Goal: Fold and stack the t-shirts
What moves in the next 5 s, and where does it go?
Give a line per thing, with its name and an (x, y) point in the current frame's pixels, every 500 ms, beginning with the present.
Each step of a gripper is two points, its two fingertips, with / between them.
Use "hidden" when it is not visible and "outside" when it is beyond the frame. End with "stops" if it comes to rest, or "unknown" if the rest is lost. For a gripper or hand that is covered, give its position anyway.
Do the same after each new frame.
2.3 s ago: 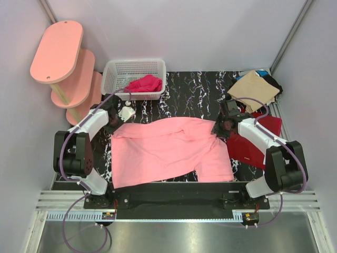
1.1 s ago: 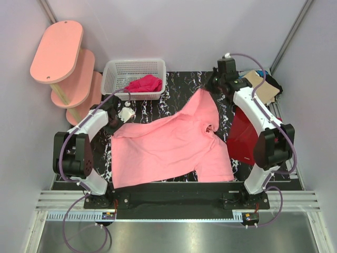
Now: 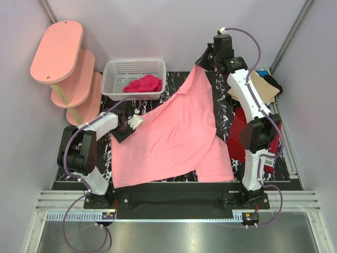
pink t-shirt: (172, 138) (172, 140) (172, 141) (172, 141) (171, 141) (166, 135) (162, 130) (167, 129) (182, 130) (176, 139) (166, 139)
robot's left gripper: (117, 138)/(121, 142) (116, 133)/(123, 141) (118, 130)/(124, 136) (121, 134)/(124, 137) (123, 136)/(123, 136) (104, 97)/(104, 97) (99, 98)/(99, 98) (88, 78)/(88, 78) (57, 98)/(57, 98) (70, 106)/(70, 106) (97, 110)/(97, 110)
robot's right gripper: (197, 63)/(197, 63) (196, 75)/(196, 75) (196, 80)/(196, 80) (196, 80)/(196, 80) (195, 80)/(195, 80) (199, 73)/(199, 73) (205, 72)/(205, 72) (217, 62)/(217, 62) (284, 84)/(284, 84) (269, 67)/(269, 67) (223, 73)/(223, 73)

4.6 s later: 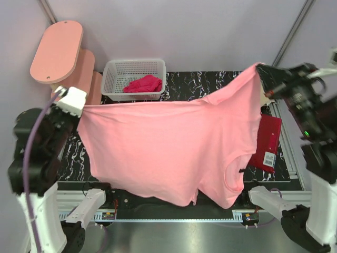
pink t-shirt: (174, 142) (164, 138) (164, 132) (164, 134) (164, 136) (165, 138) (165, 138) (165, 138) (168, 137) (173, 136) (172, 136)
robot's left gripper: (75, 106)/(75, 106) (98, 110)/(98, 110) (100, 100)/(100, 100) (100, 101)/(100, 101) (102, 111)/(102, 111) (102, 123)/(105, 126) (102, 112)/(111, 119) (107, 115)/(115, 120) (112, 118)/(119, 124) (114, 132)/(121, 138) (120, 136)/(125, 141)
robot's right gripper: (259, 63)/(259, 63) (223, 75)/(223, 75) (220, 79)/(220, 79) (218, 89)/(218, 89) (216, 106)/(216, 106) (209, 113)/(216, 119) (198, 100)/(204, 105) (196, 105)/(202, 110) (201, 109)/(207, 113) (209, 109)/(215, 113) (208, 109)/(214, 113)

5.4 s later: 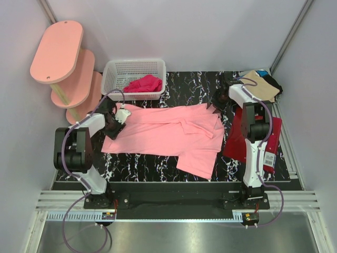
pink t-shirt: (167, 134) (165, 135) (165, 135) (165, 135) (165, 136) (165, 141) stops
robot's left gripper: (111, 134)/(115, 138) (108, 139)/(113, 143) (113, 134)/(118, 138) (117, 108)/(122, 112) (122, 114)/(127, 118) (120, 117)/(125, 120) (119, 111)/(124, 114) (122, 114)/(126, 117) (118, 114)/(122, 117) (114, 115)/(118, 118) (118, 112)/(122, 115)
robot's right gripper: (208, 109)/(213, 113) (202, 103)/(210, 109) (200, 115)/(210, 119) (200, 141)/(210, 145) (199, 144)/(209, 148) (205, 156)/(216, 159) (198, 119)/(210, 122) (199, 125)/(210, 129) (204, 126)/(213, 130) (205, 126)/(215, 131) (206, 121)/(216, 126)

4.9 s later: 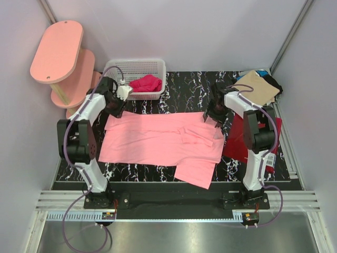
robot's left gripper: (117, 114)/(121, 117) (120, 134)/(124, 137) (119, 137)/(123, 140) (117, 139)/(121, 143) (115, 143)/(119, 146) (115, 143)/(119, 146) (114, 143)/(118, 146) stops
robot's right gripper: (206, 122)/(215, 126) (201, 139)/(212, 143) (204, 143)/(213, 146) (208, 143)/(209, 144) (210, 142)/(210, 142) (201, 147)/(212, 150) (180, 141)/(188, 140) (183, 140)/(189, 139) (184, 141)/(187, 140) (186, 141)/(186, 141) (185, 137)/(185, 137)

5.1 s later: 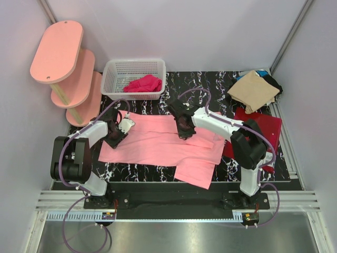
robot's left gripper: (112, 144)/(115, 147) (111, 144)/(114, 147) (107, 142)/(111, 145) (105, 144)/(109, 148) (106, 145)/(110, 148) (98, 129)/(104, 132) (103, 155)/(108, 159) (103, 154)/(108, 158) (103, 152)/(108, 156) (103, 151)/(107, 155) (100, 148)/(108, 155)
robot's right gripper: (185, 139)/(185, 139) (183, 147)/(192, 146) (199, 116)/(207, 119) (198, 117)/(205, 120) (201, 113)/(208, 117) (202, 105)/(212, 109) (201, 150)/(213, 153) (202, 169)/(214, 173) (206, 185)/(218, 188) (202, 186)/(212, 188) (205, 184)/(207, 184)

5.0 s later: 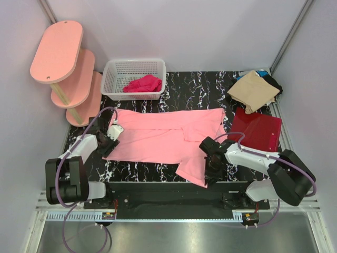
robot's left gripper: (100, 148)/(108, 155) (100, 148)/(108, 154) (104, 155)/(112, 161) (108, 156)/(108, 156) (103, 155)/(103, 155) (102, 159)/(102, 159) (100, 146)/(100, 146) (99, 145)/(99, 145) (101, 157)/(101, 157) (103, 141)/(103, 141) (105, 134)/(105, 134)
robot's right gripper: (206, 184)/(207, 184) (206, 183)/(206, 183) (206, 182)/(207, 182) (207, 179)/(207, 179) (214, 181)/(214, 181) (215, 180)/(215, 180) (210, 163)/(210, 163) (215, 155)/(215, 155) (217, 167)/(217, 167) (218, 149)/(218, 149) (216, 131)/(216, 131)

